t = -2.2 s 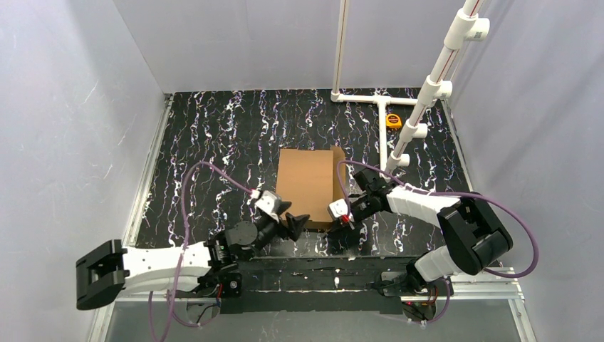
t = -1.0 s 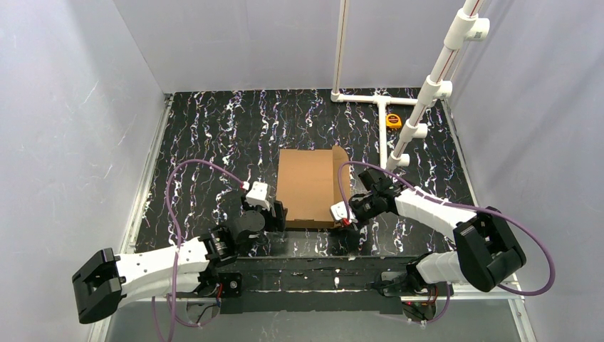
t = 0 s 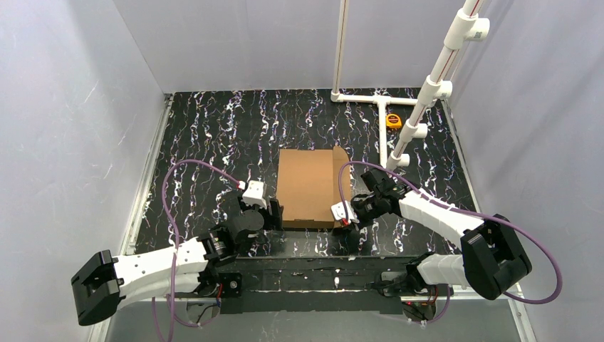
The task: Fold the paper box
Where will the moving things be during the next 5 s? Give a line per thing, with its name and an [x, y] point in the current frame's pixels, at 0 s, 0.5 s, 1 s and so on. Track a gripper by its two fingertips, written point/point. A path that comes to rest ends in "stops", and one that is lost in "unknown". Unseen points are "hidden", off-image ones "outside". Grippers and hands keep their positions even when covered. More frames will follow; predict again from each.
robot's right gripper: [344, 229]/[341, 224] [343, 232]/[340, 226] [342, 232]/[341, 228] [342, 231]/[342, 231] [341, 230]/[341, 230] [340, 221]/[340, 221] [342, 219]/[342, 219] stops

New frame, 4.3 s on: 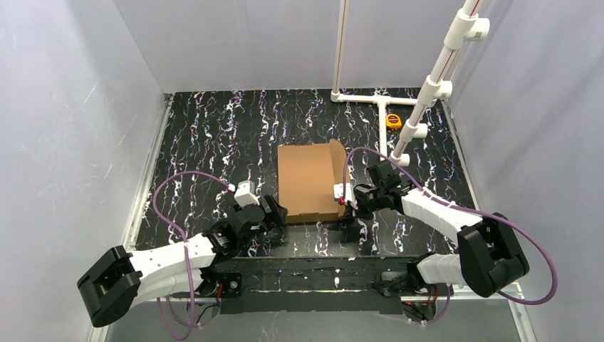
robot's left gripper: [266, 213]/[285, 209] [267, 212]/[285, 208] [268, 212]/[285, 207] [268, 212]/[285, 207] [268, 212]/[285, 207] [269, 211]/[286, 207] [270, 210]/[286, 206] [271, 209]/[287, 206] [271, 209]/[287, 206] [268, 211]/[287, 209] [257, 206]/[268, 205]
robot's right gripper: [344, 216]/[344, 216] [345, 216]/[345, 216] [344, 214]/[344, 214] [344, 212]/[344, 212] [344, 211]/[344, 211] [344, 211]/[344, 211] [344, 210]/[344, 210] [338, 209]/[338, 209] [337, 213]/[338, 205] [343, 209]/[343, 195] [343, 185]/[343, 185]

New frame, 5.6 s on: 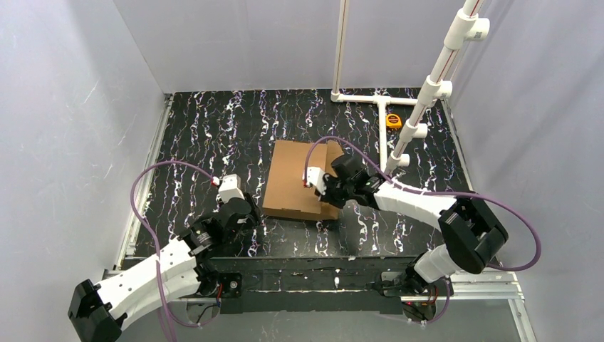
brown cardboard box: [303, 180] [300, 181] [300, 181] [300, 181] [300, 181] [300, 181] [299, 187] [297, 194] [297, 196] [296, 188] [290, 186]
robot's left gripper: [249, 209]/[258, 208] [239, 205]/[260, 205] [249, 190]/[275, 192] [250, 197]/[271, 191] [254, 228]/[264, 222] [255, 229]/[266, 223] [244, 225]/[257, 218] [239, 226]/[252, 221] [235, 210]/[248, 206] [239, 177]/[251, 175] [224, 150]/[247, 147]
robot's right gripper: [324, 200]/[324, 200] [334, 194]/[335, 187] [339, 191]/[343, 178] [341, 165]/[344, 160] [330, 134]/[330, 134] [321, 142]/[321, 142] [321, 157]/[321, 157] [324, 173]/[324, 173] [330, 178]/[330, 178] [334, 188]/[334, 188] [327, 201]/[328, 197]

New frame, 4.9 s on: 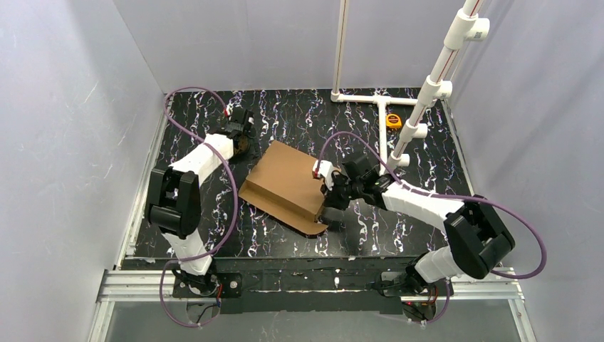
brown cardboard box: [290, 186] [290, 186] [290, 186] [290, 186] [290, 185] [297, 169] stops
robot's left gripper: [241, 160]/[253, 158] [233, 167]/[257, 165] [251, 220]/[257, 217] [262, 203]/[264, 201] [271, 196]/[272, 195] [273, 174]/[275, 173] [254, 186]/[274, 186] [280, 207]/[295, 229] [281, 207]/[291, 222] [283, 207]/[291, 220] [282, 203]/[289, 213]
robot's right gripper: [324, 204]/[325, 202] [331, 209]/[330, 191] [327, 186]/[329, 174] [342, 162]/[343, 161] [338, 169]/[339, 168] [340, 171]/[340, 170] [336, 178]/[342, 164] [334, 202]/[331, 180] [334, 204]/[331, 183] stops

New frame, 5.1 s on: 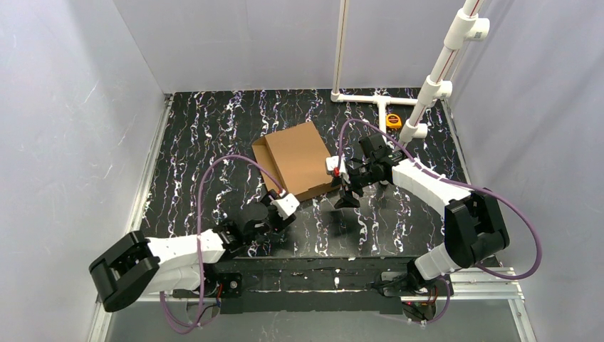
robot's left gripper: [281, 198]/[290, 210] [278, 201]/[289, 214] [273, 189]/[273, 189] [288, 193]/[288, 193] [298, 190]/[298, 190] [276, 187]/[297, 196] [287, 196]/[297, 216] [292, 194]/[298, 208] [293, 197]/[296, 205] [294, 198]/[295, 200] [295, 196]/[297, 199]

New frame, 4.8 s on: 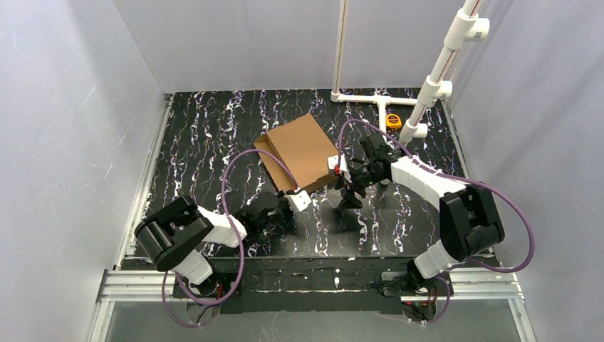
robot's right gripper: [338, 209]/[336, 189] [338, 209]/[336, 190] [339, 209]/[336, 190] [339, 209]/[336, 190] [339, 209]/[336, 190] [339, 210]/[336, 190] [339, 209]/[336, 190] [339, 209]/[338, 190] [339, 209]/[338, 190] [335, 203]/[335, 185] [330, 191]/[335, 177]

